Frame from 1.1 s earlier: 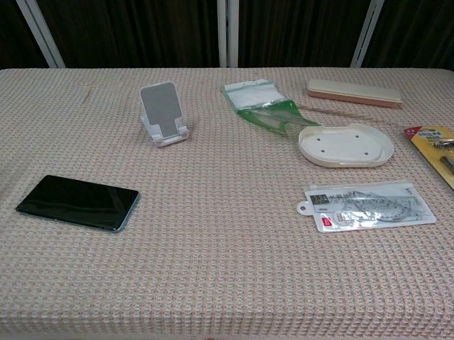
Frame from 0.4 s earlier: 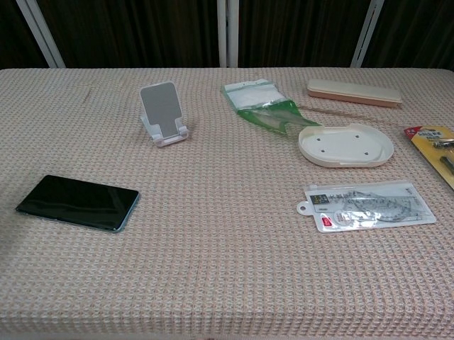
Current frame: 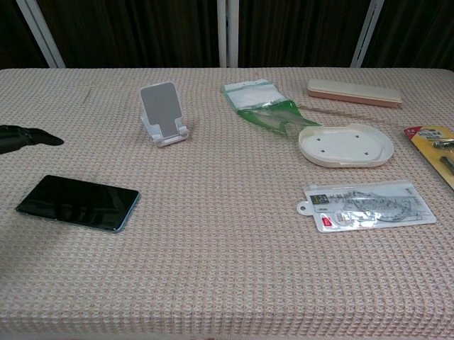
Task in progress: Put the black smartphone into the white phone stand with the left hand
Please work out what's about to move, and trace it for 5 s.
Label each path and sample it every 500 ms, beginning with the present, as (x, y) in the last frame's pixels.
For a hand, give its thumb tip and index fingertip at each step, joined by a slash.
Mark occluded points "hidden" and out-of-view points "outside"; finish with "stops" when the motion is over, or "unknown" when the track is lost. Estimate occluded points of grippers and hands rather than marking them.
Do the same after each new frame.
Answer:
black smartphone: (80, 202) (80, 202) (80, 202) (80, 202) (80, 202) (79, 200) (81, 191) (75, 176) (63, 120) (106, 76) (151, 76)
left robot hand: (0, 209)/(63, 142) (19, 234)/(92, 167) (42, 232)/(112, 172) (50, 231)/(107, 180) (53, 230)/(104, 184) (57, 225)/(99, 184) (61, 216)/(100, 175) (54, 201)/(93, 157) (36, 140)/(81, 101) (70, 82)/(126, 60) (115, 72)/(172, 61)

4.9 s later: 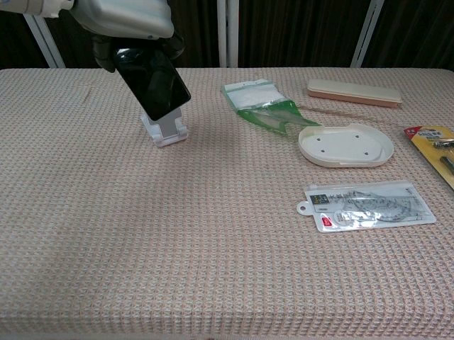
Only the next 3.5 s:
black smartphone: (149, 74) (159, 84) (158, 91) (161, 99) stops
left robot hand: (113, 71)/(170, 58) (126, 78)/(180, 74) (128, 86)/(181, 84) (132, 93)/(184, 93) (130, 93)/(183, 93) (130, 94)/(191, 94) (133, 91)/(210, 85) (127, 86)/(211, 72)

